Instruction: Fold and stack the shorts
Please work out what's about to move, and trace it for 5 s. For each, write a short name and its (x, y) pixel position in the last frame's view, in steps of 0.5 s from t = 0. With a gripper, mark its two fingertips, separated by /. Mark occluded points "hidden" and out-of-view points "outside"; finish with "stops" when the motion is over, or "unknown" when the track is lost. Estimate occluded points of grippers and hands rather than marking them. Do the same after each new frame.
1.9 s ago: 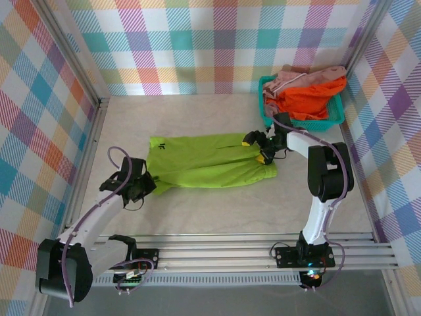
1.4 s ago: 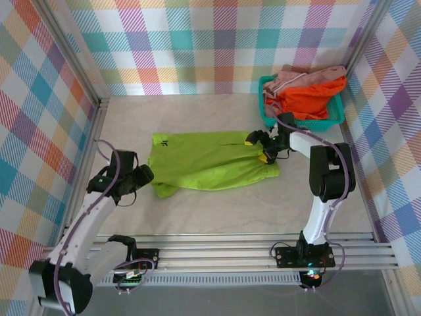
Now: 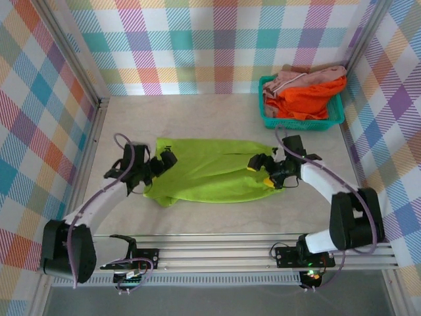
lime green shorts: (210, 171) (210, 171) (210, 171) (208, 171) (222, 169) (242, 167) (248, 168) (240, 171) stops
robot's left gripper: (158, 173)/(174, 160) (172, 185)/(189, 174) (172, 185)/(189, 175) (171, 185)/(188, 175) (164, 183)/(182, 173) (164, 182)/(181, 172) (183, 184)/(196, 177) (204, 188)/(211, 184) (208, 190)/(212, 188) (197, 188)/(208, 182) (205, 138)/(216, 130)
robot's right gripper: (249, 168)/(263, 181) (272, 155)/(287, 168) (265, 164)/(278, 176) (264, 172)/(268, 176) (273, 165)/(274, 165) (299, 136)/(300, 136) (263, 135)/(265, 134) (243, 143)/(244, 142) (224, 163)/(226, 163) (211, 142)/(228, 146) (223, 161)/(235, 172)

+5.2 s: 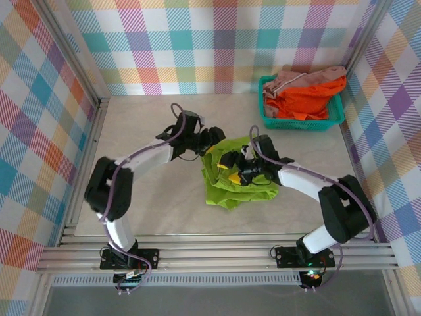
lime green shorts: (239, 172) (240, 172) (239, 172) (243, 172) (289, 173) (309, 174) stops
dusty pink shorts: (297, 86) (297, 86) (297, 86) (297, 86) (297, 86) (297, 86) (297, 86) (297, 86) (297, 86) (293, 88) (286, 90)
robot's left gripper: (214, 146)/(224, 138) (214, 157)/(225, 148) (172, 126)/(187, 114) (156, 160)/(173, 147) (156, 165)/(172, 152) (154, 164)/(170, 151) (153, 164)/(169, 152) (154, 166)/(170, 153) (155, 169)/(171, 157) stops
robot's right gripper: (219, 165)/(229, 177) (219, 176)/(228, 189) (211, 149)/(227, 155) (211, 179)/(222, 176) (255, 180)/(262, 178) (263, 163)/(281, 162) (271, 96)/(287, 110) (294, 98)/(304, 115) (293, 97)/(300, 109) (293, 103)/(294, 103) (296, 83)/(296, 85)

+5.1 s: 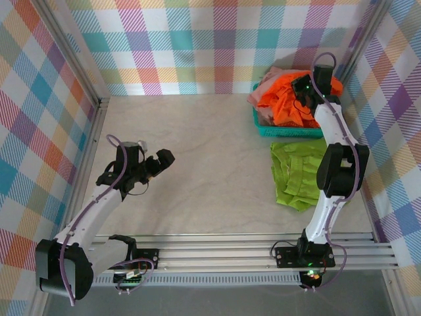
orange shorts: (299, 98) (298, 104) (298, 104) (297, 104) (282, 116) (235, 146) (240, 155) (242, 158) (243, 158) (245, 157) (210, 146)
dusty pink shorts: (284, 90) (284, 95) (284, 95) (283, 97) (284, 103) (288, 106) stops
robot's left gripper: (155, 170)/(171, 158) (156, 173)/(171, 160) (156, 173)/(171, 160) (155, 172)/(171, 159) (154, 171)/(170, 158) (134, 163)/(150, 149) (159, 163)/(177, 151) (169, 174)/(187, 165) (173, 168)/(186, 161) (178, 159)/(178, 159) (151, 111)/(151, 111)
robot's right gripper: (294, 83)/(295, 86) (280, 95)/(289, 104) (284, 109)/(290, 114) (282, 87)/(283, 87) (251, 44)/(252, 44) (181, 109)/(198, 104) (255, 138)/(273, 142) (245, 175)/(262, 178) (244, 197)/(261, 197) (247, 202)/(247, 202) (192, 195)/(194, 195)

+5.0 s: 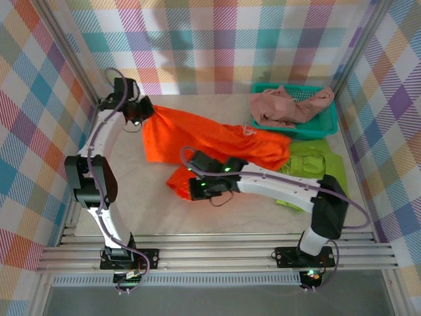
orange shorts: (210, 146) (185, 170) (185, 170) (182, 171) (178, 173) (180, 172) (181, 171) (182, 169) (183, 168) stops
robot's left gripper: (151, 112)/(152, 112) (125, 112)/(140, 99) (156, 171)/(172, 157) (154, 188)/(171, 174) (134, 167)/(149, 152) (164, 173)/(181, 162) (203, 190)/(221, 186) (230, 205)/(250, 206) (229, 211)/(249, 214) (212, 184)/(234, 183) (178, 184)/(199, 179)
robot's right gripper: (193, 195)/(195, 195) (177, 180)/(195, 180) (225, 161)/(243, 165) (223, 189)/(241, 195) (201, 171)/(219, 176) (203, 136)/(220, 141) (206, 142)/(223, 146) (211, 139)/(228, 143) (219, 137)/(236, 140) (217, 131)/(234, 135) (220, 112)/(239, 113)

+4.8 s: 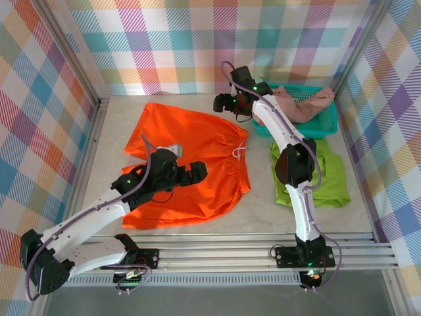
orange shorts: (184, 166) (184, 166) (184, 166) (184, 166) (184, 166) (189, 162) (193, 158) (195, 156) stops
dusty pink shorts: (288, 107) (292, 106) (301, 105) stops
teal plastic basket: (295, 111) (297, 111) (308, 108) stops
robot's left gripper: (184, 174)/(205, 169) (173, 186)/(194, 180) (153, 196)/(174, 185) (133, 206)/(152, 189) (144, 199)/(162, 183) (145, 198)/(162, 182) (142, 198)/(159, 182) (138, 203)/(152, 186) (140, 212)/(150, 200) (144, 206)/(149, 200) (145, 206)/(145, 206)
robot's right gripper: (219, 108)/(238, 111) (227, 124)/(246, 123) (241, 123)/(260, 120) (229, 117)/(249, 118) (211, 140)/(230, 142) (203, 137)/(221, 140) (213, 124)/(229, 129) (213, 118)/(229, 123) (207, 93)/(225, 97) (226, 141)/(246, 144) (241, 166)/(260, 174)

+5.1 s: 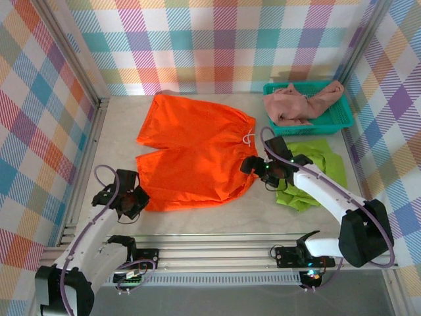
orange shorts: (196, 153) (196, 151) (196, 151) (196, 151) (195, 150) (191, 144) (182, 150) (182, 157) (187, 159) (192, 157) (198, 154)
robot's left gripper: (144, 202)/(144, 202) (141, 194)/(141, 194) (141, 195)/(141, 195) (141, 197)/(141, 196) (140, 197)/(140, 197) (122, 167)/(122, 167) (90, 147)/(90, 147) (90, 141)/(90, 141) (116, 123)/(116, 123) (134, 109)/(138, 107) (130, 106)/(148, 91)
robot's right gripper: (244, 169)/(262, 178) (254, 169)/(266, 178) (252, 164)/(261, 172) (253, 169)/(262, 176) (256, 172)/(258, 173) (261, 158)/(261, 158) (257, 154)/(257, 154) (258, 160)/(258, 160) (258, 155)/(258, 156) (257, 139)/(262, 143) (236, 118)/(250, 129)

